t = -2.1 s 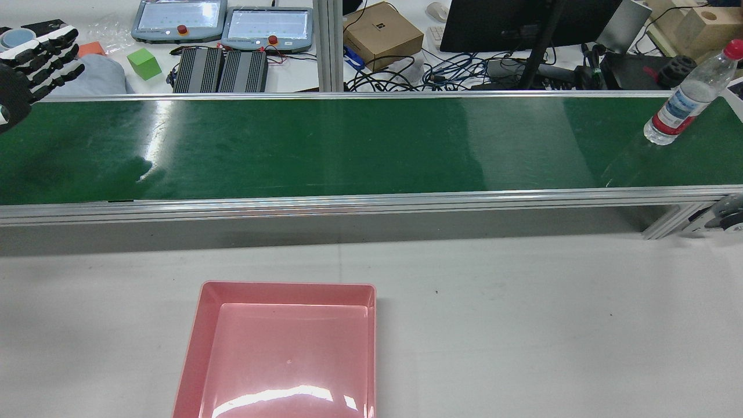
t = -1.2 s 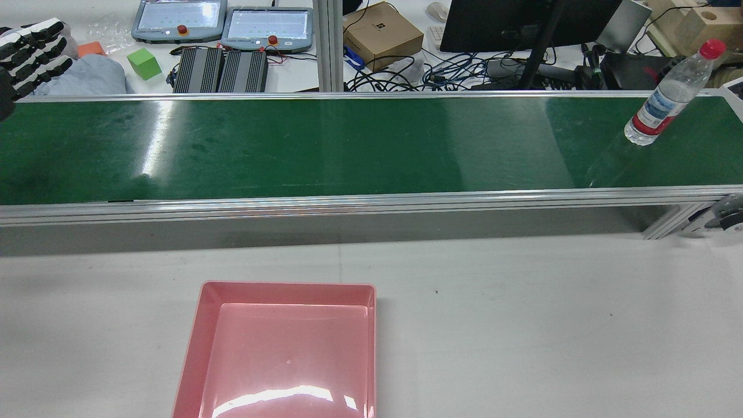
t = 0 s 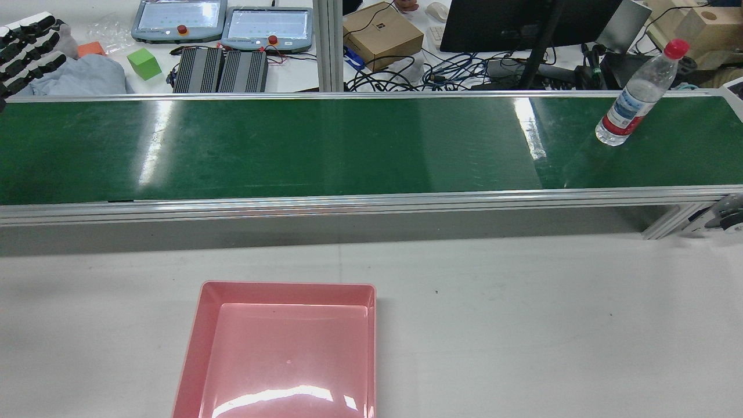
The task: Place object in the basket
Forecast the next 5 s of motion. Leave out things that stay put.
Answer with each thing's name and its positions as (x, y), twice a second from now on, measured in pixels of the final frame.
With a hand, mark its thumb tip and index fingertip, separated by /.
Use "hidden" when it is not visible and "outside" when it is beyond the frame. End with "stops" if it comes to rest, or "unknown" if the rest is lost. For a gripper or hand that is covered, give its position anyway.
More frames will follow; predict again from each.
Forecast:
clear water bottle with red cap: (639, 95) (613, 95) (609, 95) (587, 95) (570, 95) (551, 95) (530, 95) (518, 95) (505, 95) (488, 95) (469, 95)

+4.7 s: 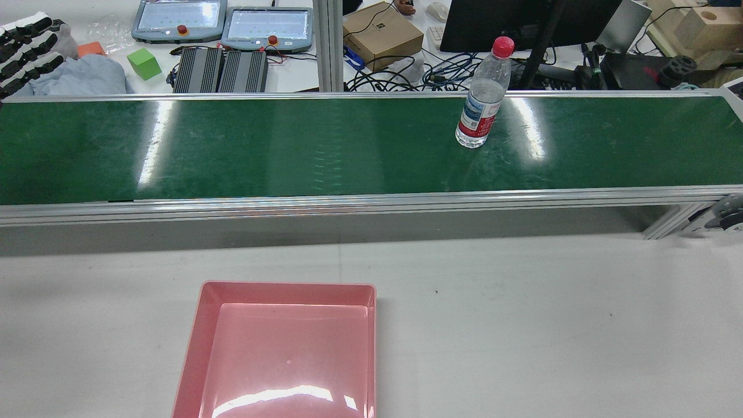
clear water bottle with red cap: (483, 95) (463, 96) (443, 96) (424, 96) (414, 96) (396, 96) (380, 96) (359, 96) (337, 96) (327, 96) (302, 96)
five-fingered robot hand: (0, 100)/(50, 20) (0, 100)/(50, 20) (0, 100)/(50, 20) (0, 100)/(50, 20) (0, 107)/(57, 26) (0, 119)/(70, 38) (16, 121)/(81, 41) (42, 121)/(96, 43) (69, 122)/(111, 46) (84, 118)/(121, 43) (98, 111)/(141, 41)

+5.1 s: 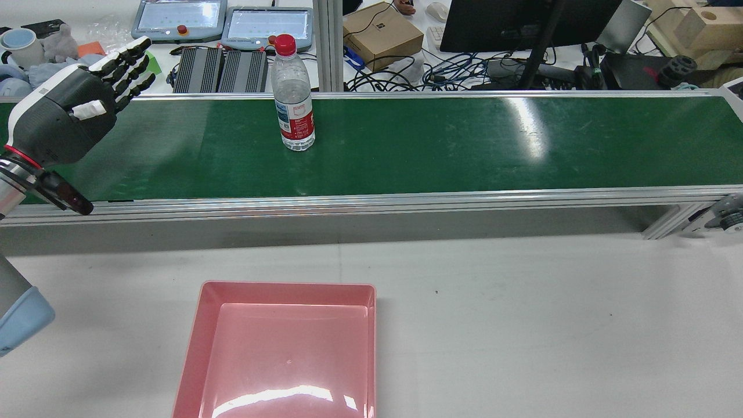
clear water bottle with red cap: (293, 96) (288, 96) (255, 96) (237, 96) (221, 96) (208, 95) (195, 94) (184, 96) (177, 88) (174, 83) (120, 111)
five-fingered robot hand: (103, 109)/(149, 41) (108, 110)/(153, 41) (134, 112)/(165, 43) (143, 107)/(172, 37) (155, 104)/(183, 33) (170, 103)/(196, 33) (184, 102)/(210, 33) (197, 109)/(213, 58) (208, 91)/(205, 69) (211, 79)/(201, 65) (159, 109)/(155, 76)

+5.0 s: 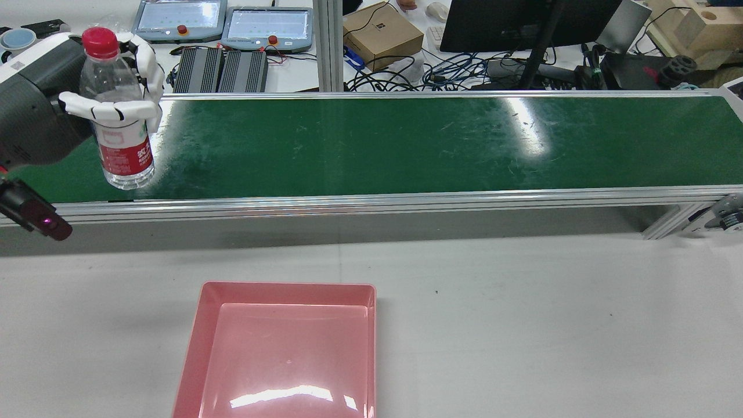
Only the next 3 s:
clear water bottle with red cap: (117, 113) (150, 202) (202, 248) (221, 257) (257, 299) (231, 373) (216, 384)
five-fingered robot hand: (156, 110)/(152, 77) (183, 223)/(201, 169) (227, 275)/(254, 204) (221, 293)/(281, 182) (189, 299)/(267, 154) (160, 267)/(262, 151) (160, 267)/(262, 151)

